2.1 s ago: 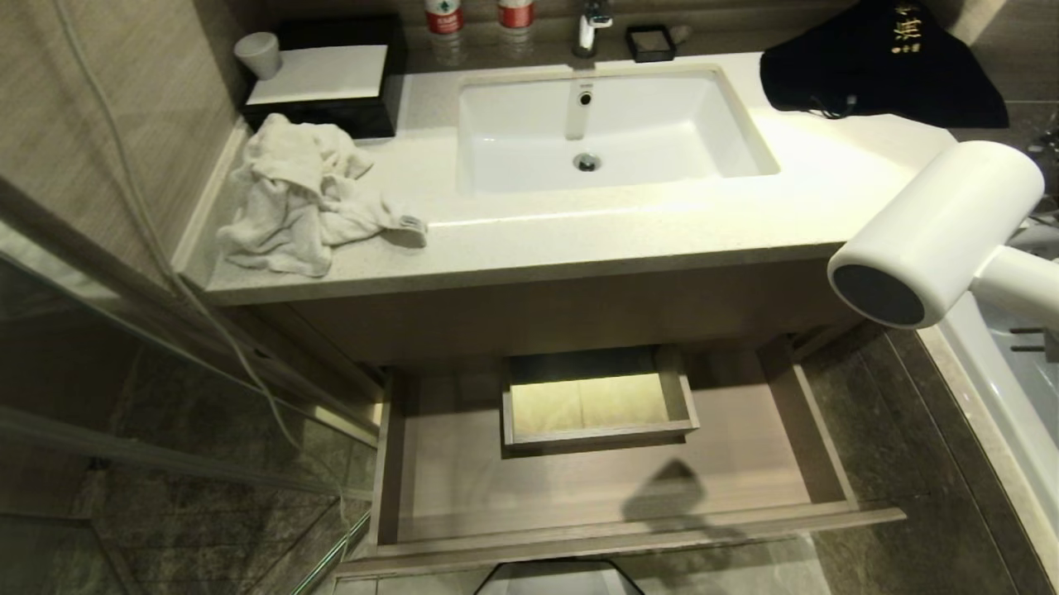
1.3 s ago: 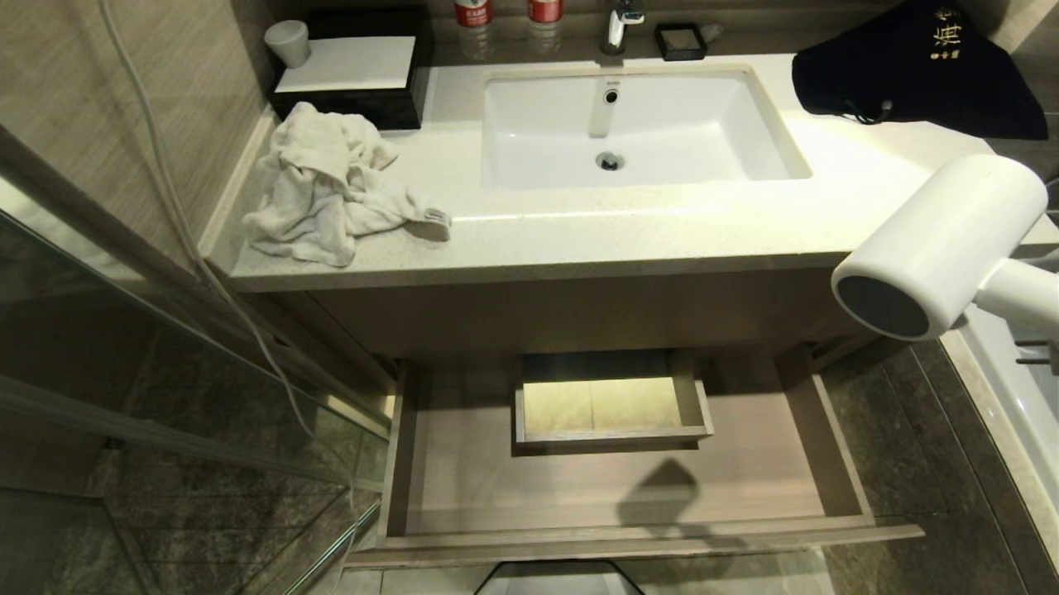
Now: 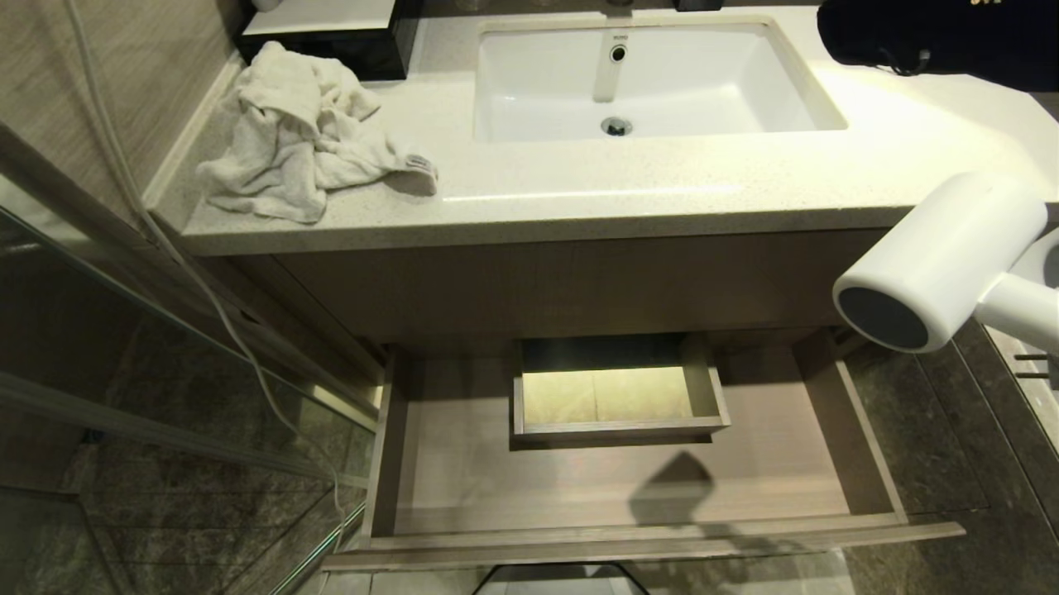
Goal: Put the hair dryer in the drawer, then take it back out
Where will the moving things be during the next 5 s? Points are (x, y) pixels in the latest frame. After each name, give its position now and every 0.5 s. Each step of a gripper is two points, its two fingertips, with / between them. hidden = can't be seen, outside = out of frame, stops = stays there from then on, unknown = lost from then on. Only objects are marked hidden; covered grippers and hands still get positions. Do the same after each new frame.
white hair dryer: (968, 278) (972, 283) (975, 284) (976, 283) (978, 281) (980, 283) (980, 290) (971, 306) (950, 328) (929, 343) (911, 334)
wide wooden drawer: (622, 453) (628, 449) (637, 440) (643, 432) (649, 424) stops
robot's right gripper: outside outside outside outside outside outside outside outside outside (958, 415)/(1008, 410) (912, 368)/(954, 366)

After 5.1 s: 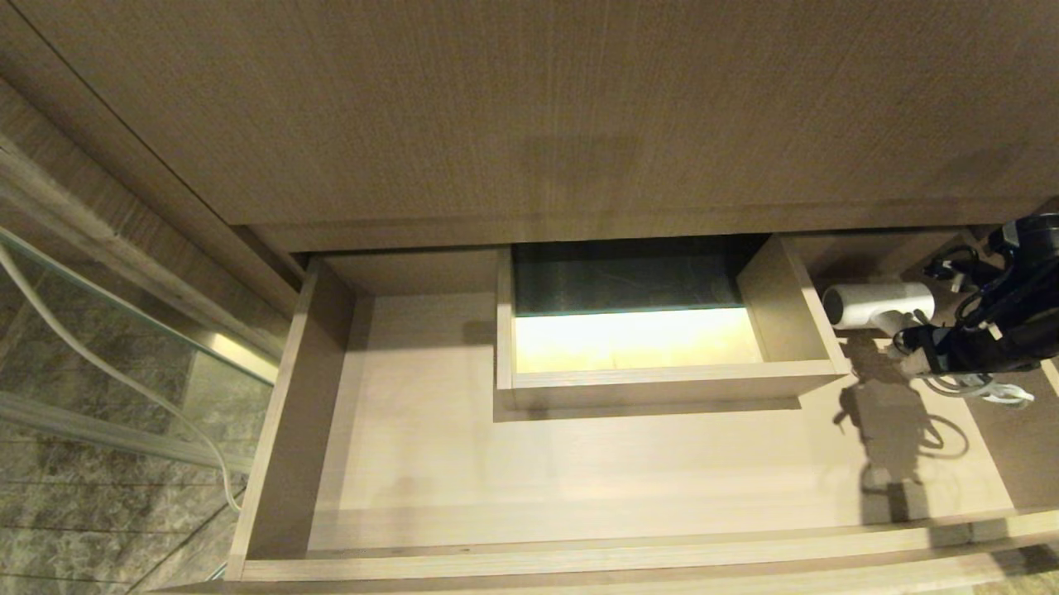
white hair dryer: (908, 332) (884, 337) (882, 337) (877, 329) (871, 319) (866, 310) hidden hidden hidden hidden hidden
wide wooden drawer: (650, 420) (650, 420) (650, 420) (648, 410) (646, 399) (644, 387) (635, 329) (626, 268) (619, 223) stops
robot's right gripper: (908, 366)/(949, 363) (886, 372)/(943, 365) (966, 379)/(1019, 371) outside outside outside (979, 354)/(981, 354) (1014, 416)/(1017, 415) outside outside outside

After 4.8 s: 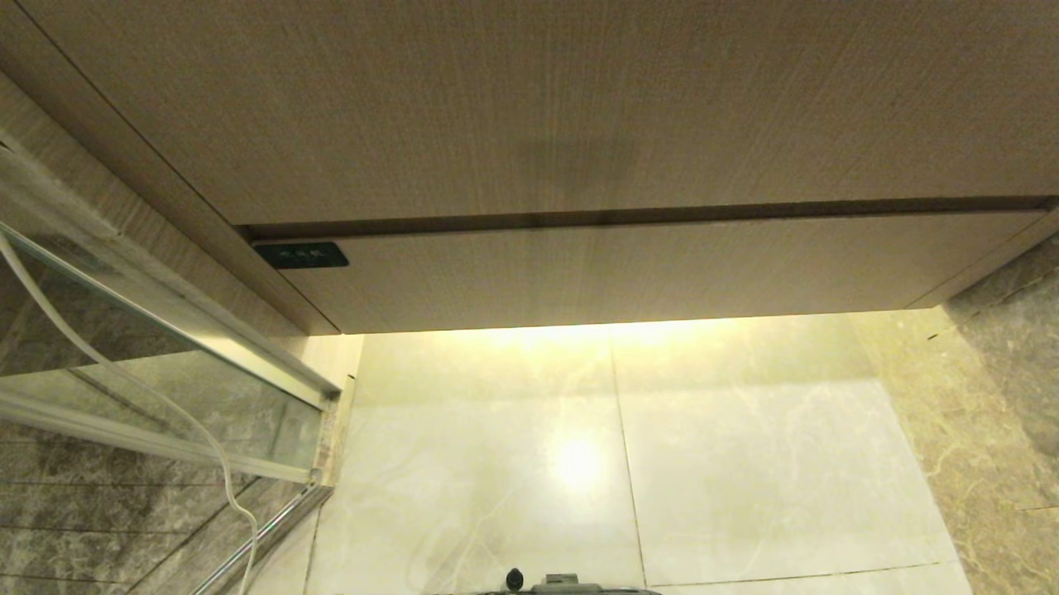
robot's right gripper: outside outside outside outside outside outside outside (993, 331)/(993, 329) (852, 381)/(856, 367) (800, 378)/(822, 329) (734, 302)/(759, 226)

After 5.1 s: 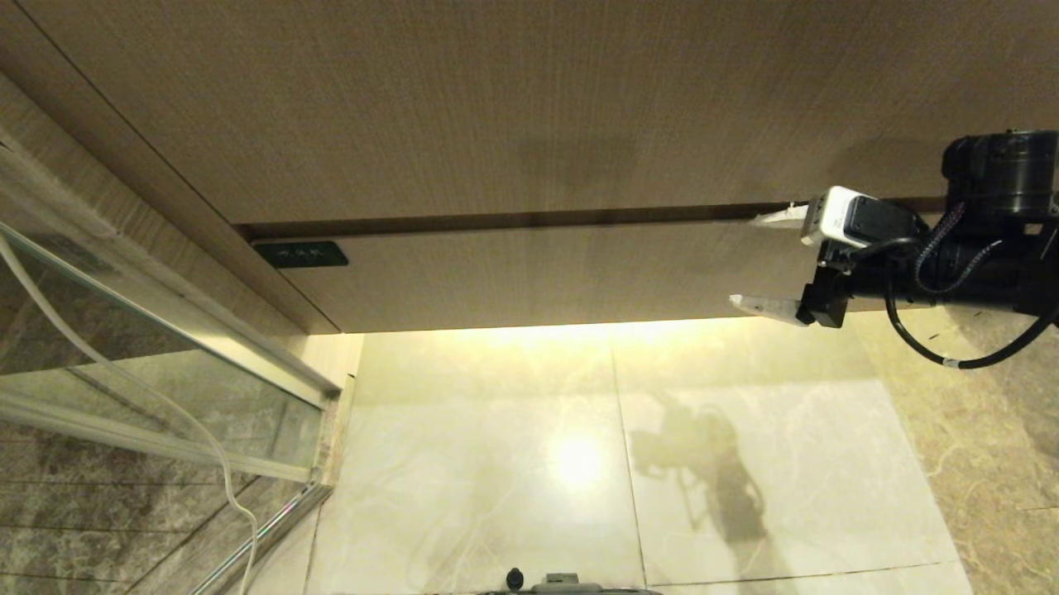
wide wooden drawer: (619, 223) (619, 223) (619, 223) (619, 223) (619, 223) (620, 229) (621, 238) (623, 250) (629, 295) (627, 288) (629, 296)
robot's right gripper: (732, 298)/(756, 219) (740, 310)/(757, 225) (733, 295)/(751, 212) (729, 285)/(748, 204) (739, 293)/(757, 216) (756, 320)/(768, 244) (760, 327)/(770, 250) (774, 347)/(782, 271) (777, 357)/(783, 279) (817, 362)/(830, 274) (896, 402)/(935, 303)

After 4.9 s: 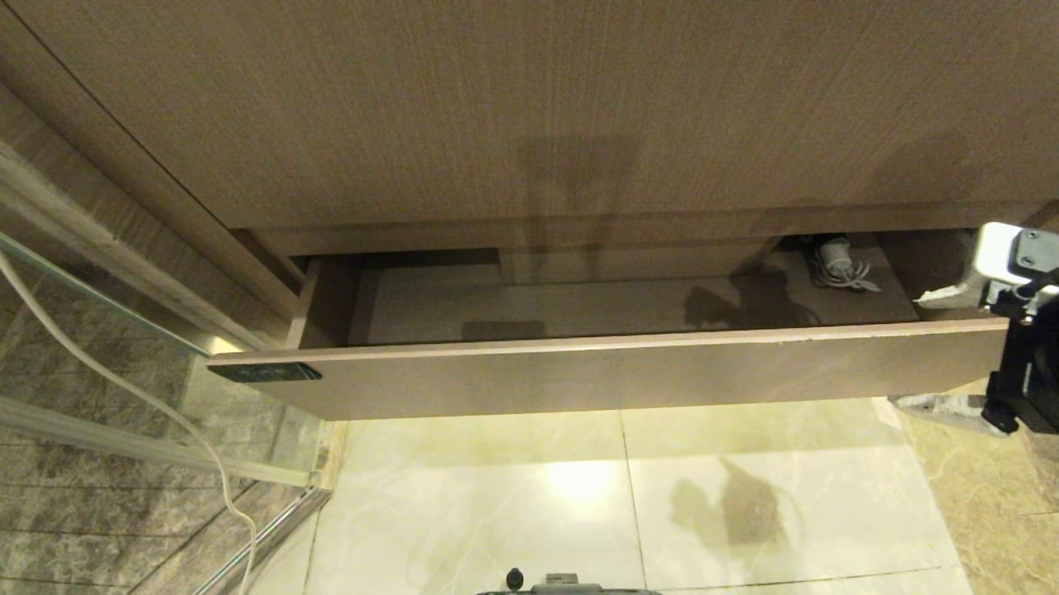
white hair dryer: (822, 228) (833, 242) (848, 267) (863, 296) (882, 329) (882, 332) (882, 332) (882, 332) (881, 332) (893, 334) (925, 336)
wide wooden drawer: (629, 294) (632, 311) (636, 342) (642, 376) (650, 418) stops
robot's right gripper: (886, 395)/(919, 295) (985, 384)/(1032, 326) (1046, 283)/(1048, 282) (998, 291)/(1000, 290) (950, 333)/(952, 332) (932, 364)/(979, 354) (886, 362)/(954, 362) (841, 347)/(909, 348) (830, 342)/(892, 342) (849, 342)/(878, 341) (882, 338)/(913, 334)

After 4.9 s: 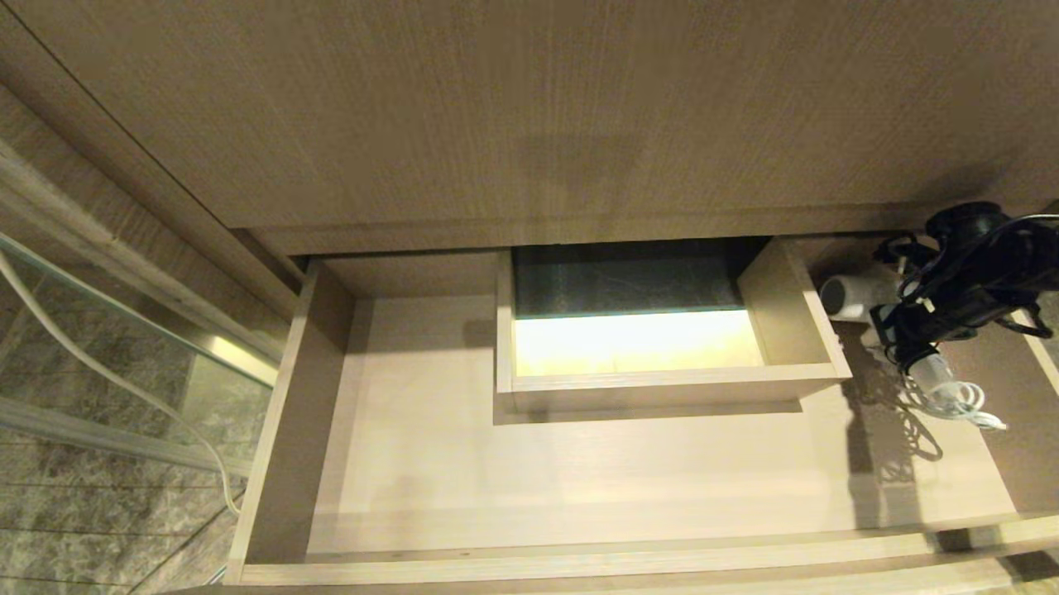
white hair dryer: (905, 336) (978, 337) (1024, 317) (1051, 274) hidden hidden hidden hidden hidden hidden hidden
robot's right gripper: (869, 338)/(899, 335) (943, 349)/(979, 340) (1049, 369)/outside outside outside outside outside outside outside stops

